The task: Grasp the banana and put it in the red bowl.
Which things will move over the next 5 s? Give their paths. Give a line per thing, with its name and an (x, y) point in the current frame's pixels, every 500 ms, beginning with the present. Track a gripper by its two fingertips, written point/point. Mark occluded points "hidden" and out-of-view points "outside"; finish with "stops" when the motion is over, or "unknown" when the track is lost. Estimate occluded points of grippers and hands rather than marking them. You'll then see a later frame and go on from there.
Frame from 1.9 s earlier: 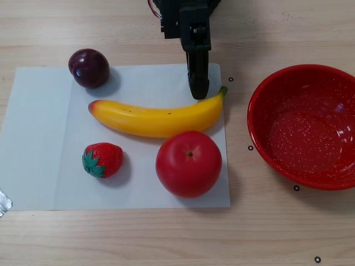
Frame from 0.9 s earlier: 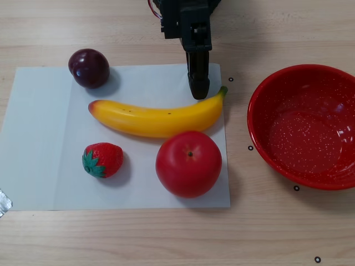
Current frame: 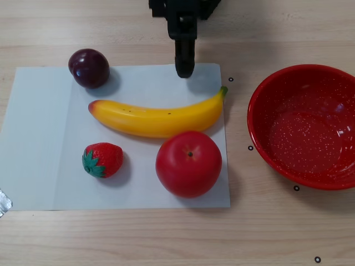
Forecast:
yellow banana: (159, 119) (159, 119) (159, 119) (159, 119) (159, 119) (159, 119) (159, 119) (158, 112) (157, 105) (156, 98) (196, 76)
red tomato: (189, 164) (189, 164) (189, 164) (189, 164) (191, 166) (201, 168) stops
black robot gripper: (185, 76)/(185, 73) (175, 66)/(175, 64) (162, 84)/(164, 79) (154, 126)/(159, 89) (149, 156)/(156, 96) (158, 161)/(161, 101) (162, 163)/(164, 103) (159, 152)/(162, 99) (157, 141)/(160, 94) (154, 130)/(158, 90) (206, 106)/(198, 68)

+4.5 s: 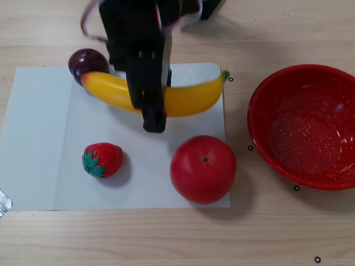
yellow banana: (156, 98) (196, 76) (236, 54) (276, 32) (298, 91) (308, 130) (303, 137) stops
black robot gripper: (154, 130)/(158, 90) (206, 106)/(198, 68) (258, 83)/(238, 45) (310, 59)/(277, 23) (336, 96)/(288, 72) (346, 116)/(298, 99) (318, 103)/(290, 89) (270, 80)/(254, 72) (223, 58)/(219, 55) (210, 79)/(207, 76) (197, 101)/(196, 97)

